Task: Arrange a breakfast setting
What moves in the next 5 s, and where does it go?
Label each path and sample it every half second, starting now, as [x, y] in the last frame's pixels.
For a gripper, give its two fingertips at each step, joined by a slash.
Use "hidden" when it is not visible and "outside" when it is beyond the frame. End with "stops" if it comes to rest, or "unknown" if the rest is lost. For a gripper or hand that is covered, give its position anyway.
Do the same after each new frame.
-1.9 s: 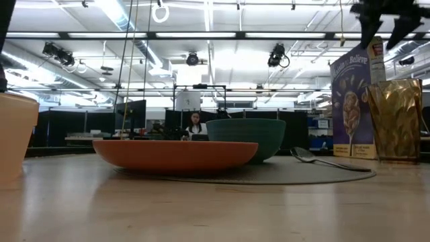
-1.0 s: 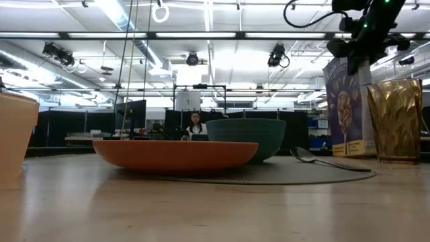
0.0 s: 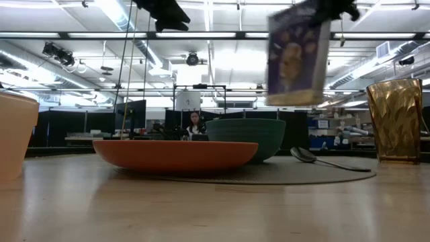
purple cereal box: [298, 54] [256, 17] [254, 11] [251, 6] [249, 0] hidden hidden hidden hidden hidden hidden
robot's left gripper: [189, 27]/[190, 19] [216, 15]/outside [220, 3]/outside outside outside outside outside outside outside outside outside
robot's right gripper: [308, 25]/[308, 25] outside outside outside outside outside outside outside outside outside outside

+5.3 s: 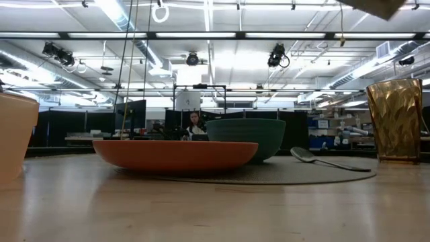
purple cereal box: [356, 0] [343, 0] [340, 26] [317, 44] [304, 53] [292, 53] [286, 53] [281, 52] [276, 52] [276, 49] [278, 45]
robot's left gripper: outside [183, 13]/[188, 3] [184, 14]/[189, 5] [185, 14]/[189, 5] [184, 15]/[187, 8] [181, 19]/[184, 12] [181, 18]/[185, 11] [181, 14]/[184, 7] stops
robot's right gripper: outside outside/[363, 5] [360, 1]/[358, 16] [337, 10]/[337, 22] [326, 12]/[325, 22] [316, 12]/[313, 20] [312, 11]/[306, 19] [303, 10]/[297, 16] [302, 11]/[296, 17] [304, 9]/[298, 16] [308, 1]/[302, 8]

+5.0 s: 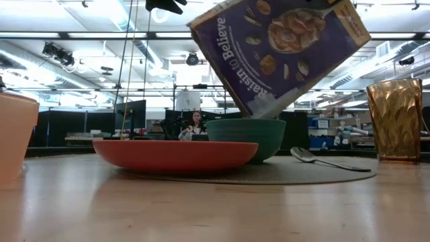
purple cereal box: [278, 45] [285, 48] [283, 48] [276, 45] [278, 48] [267, 58] [279, 51] [289, 46] [292, 43] stops
robot's left gripper: [181, 12]/[185, 4] [183, 10]/[186, 1] [183, 9]/[187, 1] [183, 9]/outside [184, 8]/outside [184, 8]/outside [183, 7]/outside [184, 4]/outside outside stops
robot's right gripper: [308, 1]/[302, 8] [312, 4]/[306, 11] outside/[305, 7] [303, 1]/[298, 8] [308, 2]/[302, 9] [295, 16]/[288, 22] [302, 1]/[296, 8] outside/[311, 6] outside/[313, 2] stops

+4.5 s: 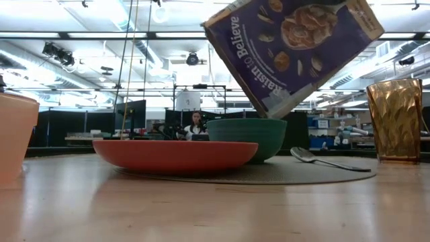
purple cereal box: [292, 42] [292, 42] [290, 47] [285, 48] [288, 29] [308, 11] [329, 0] hidden hidden hidden hidden
robot's right gripper: outside/[313, 3] outside/[313, 3] [315, 1]/[309, 8] [311, 2]/[305, 9] outside/[313, 0] outside outside outside outside outside outside

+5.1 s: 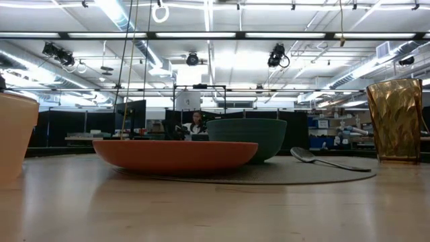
purple cereal box: hidden [216, 28] [176, 67] [135, 83] [102, 96] [102, 96] [100, 97] [97, 97] stops
robot's left gripper: outside [203, 30]/[203, 30] [160, 69]/[161, 69] [109, 87]/[110, 87] [95, 100]/[95, 100] [84, 106]/[95, 104] [88, 78]/[102, 75] [96, 47]/[108, 43] [101, 24]/[113, 19] outside outside
robot's right gripper: outside outside outside outside outside/[294, 6] outside/[294, 7] outside/[294, 7] [280, 0]/[294, 8] [280, 0]/[293, 8] outside/[294, 3] outside

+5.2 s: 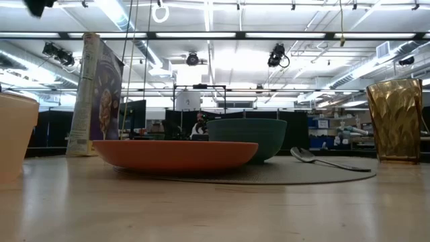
orange plastic cup: [9, 129] [9, 129] [9, 129] [17, 122] [98, 85] [163, 69] [200, 65] [204, 67] [217, 75] [247, 97] [248, 117]
robot's left gripper: [41, 20]/[46, 1] [11, 90]/[15, 88] [4, 110]/[6, 111] [13, 111]/[13, 111] [99, 67]/[100, 67] [172, 48]/[172, 48] [198, 55]/[198, 55] [199, 58]/[198, 58] [188, 19]/[187, 16] outside outside
robot's right gripper: outside [271, 8]/[284, 9] [269, 11]/[282, 12] [261, 9]/[272, 14] [243, 32]/[250, 44] [218, 35]/[217, 52] [207, 56]/[205, 69] [204, 62]/[203, 70] [217, 58]/[218, 66] [249, 91]/[246, 98] [251, 109]/[244, 116]

